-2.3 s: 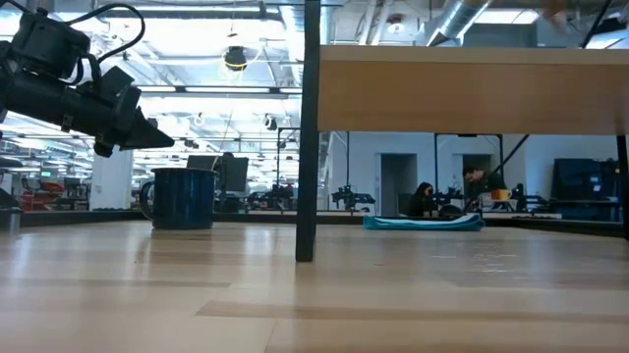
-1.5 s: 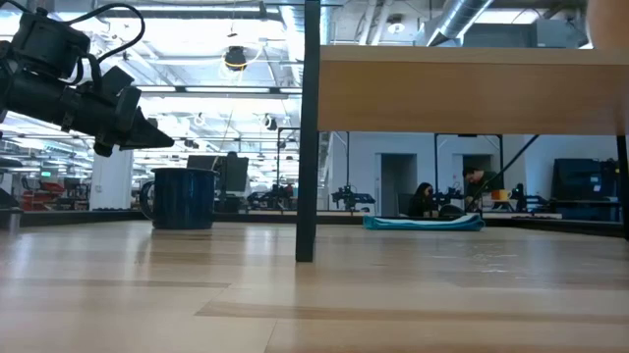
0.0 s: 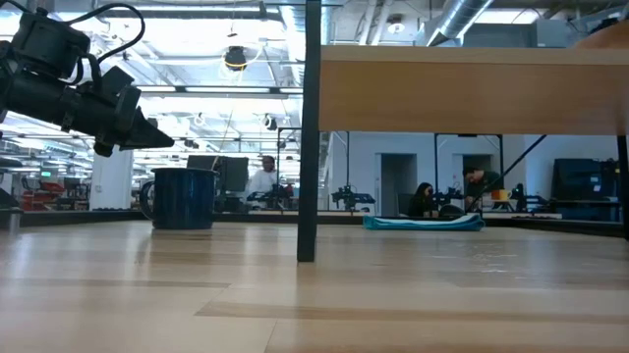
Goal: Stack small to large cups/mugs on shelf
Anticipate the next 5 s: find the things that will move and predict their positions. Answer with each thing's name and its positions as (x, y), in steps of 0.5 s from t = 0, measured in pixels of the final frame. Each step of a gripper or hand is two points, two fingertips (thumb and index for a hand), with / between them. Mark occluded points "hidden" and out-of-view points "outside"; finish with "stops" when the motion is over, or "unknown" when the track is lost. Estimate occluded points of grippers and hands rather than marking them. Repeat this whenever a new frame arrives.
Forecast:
human hand: (576, 48)/(588, 56) (588, 49)/(599, 57) stops
robot's right gripper: outside outside outside outside outside outside outside (540, 18)/(549, 35) (534, 37)/(542, 50) (534, 32)/(536, 49) (544, 52)/(553, 64)

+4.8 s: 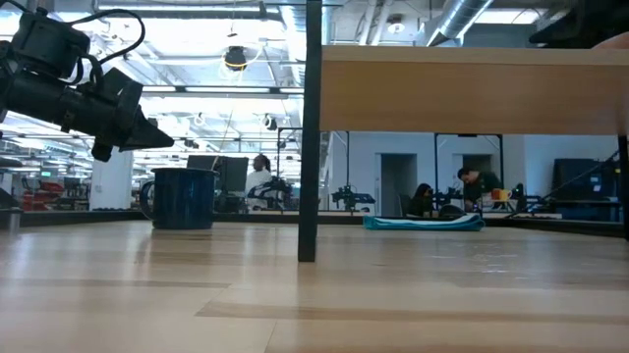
robot's right gripper: (541, 43)/(549, 55) (544, 52)/(555, 61) (514, 33)/(518, 46) (482, 51)/(490, 61) (476, 91)/(489, 93) (499, 119)/(515, 118) (530, 125)/(550, 125) (547, 129)/(568, 128) (542, 147)/(562, 144) stops

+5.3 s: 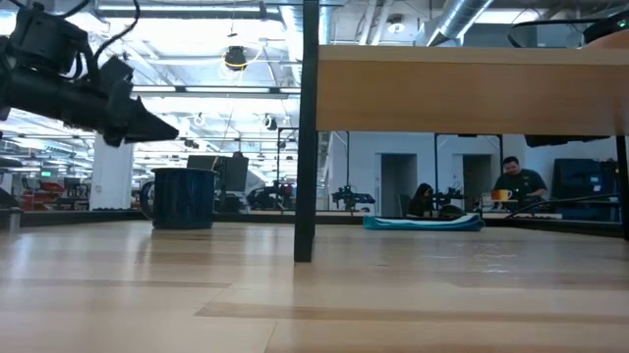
robot's left gripper: (176, 134)/(178, 132) (178, 130)/(177, 127) (180, 113)/(178, 111) (189, 97)/(187, 94) (190, 107)/(188, 107) (190, 155)/(187, 156) (191, 165)/(188, 165) (196, 155)/(193, 154) (189, 161)/(185, 161) (178, 178)/(174, 179) (181, 192)/(181, 192)

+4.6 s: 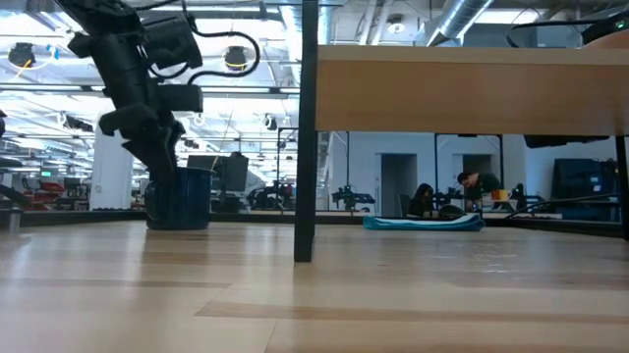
dark blue enamel mug: (179, 198) (180, 195) (204, 177) (230, 139) (253, 89) (285, 47) (330, 26) (362, 25) (389, 29) (417, 32) (433, 32)
robot's left gripper: (176, 184)/(172, 185) (183, 191)/(183, 191) (217, 161)/(217, 161) (235, 127)/(235, 127) (260, 69)/(260, 69) (294, 28)/(294, 28) (337, 15)/(337, 14) (368, 3)/(368, 3) outside outside (438, 6)/(438, 6)

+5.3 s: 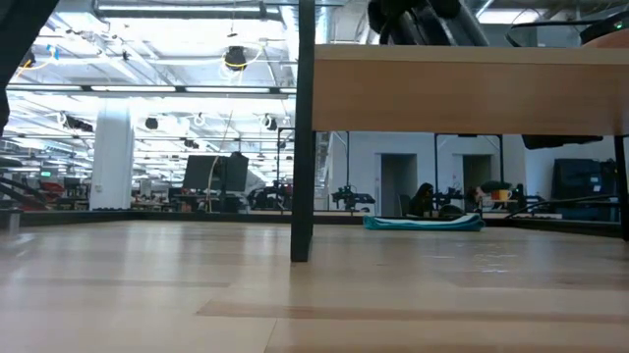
robot's left gripper: (452, 19)/(452, 18) (461, 4)/(461, 3) (460, 5)/(461, 3) (462, 4)/(463, 0) (462, 3)/outside (461, 5)/outside (464, 7)/outside outside outside outside (222, 38)/(221, 30)
robot's right gripper: (538, 151)/(557, 149) (537, 151)/(557, 149) (537, 151)/(557, 149) (537, 151)/(557, 149) (537, 151)/(557, 149) (537, 151)/(557, 149) (537, 151)/(557, 149) (537, 150)/(557, 148) (537, 129)/(557, 129) (507, 39)/(514, 49) outside/(486, 4)

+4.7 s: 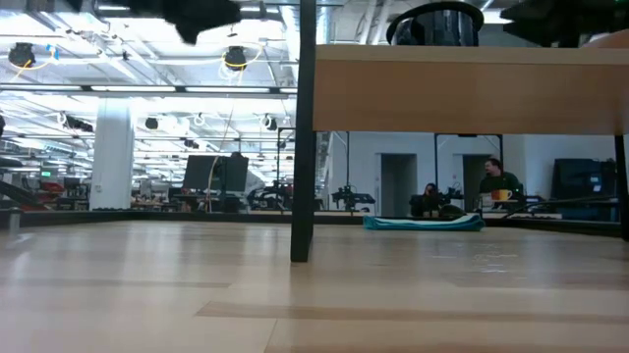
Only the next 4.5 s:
robot's left gripper: (240, 17)/(238, 8) (219, 48)/(217, 40) (216, 62)/(214, 55) (214, 70)/(212, 64) (213, 74)/(211, 68) (211, 83)/(208, 78) (210, 85)/(208, 80) stops
robot's right gripper: (507, 16)/(511, 30) outside/(471, 13) outside/(445, 2) outside outside/(431, 3) outside/(430, 17) (433, 14)/(429, 37) (428, 35)/(433, 54) (441, 50)/(447, 65) (446, 50)/(453, 66)

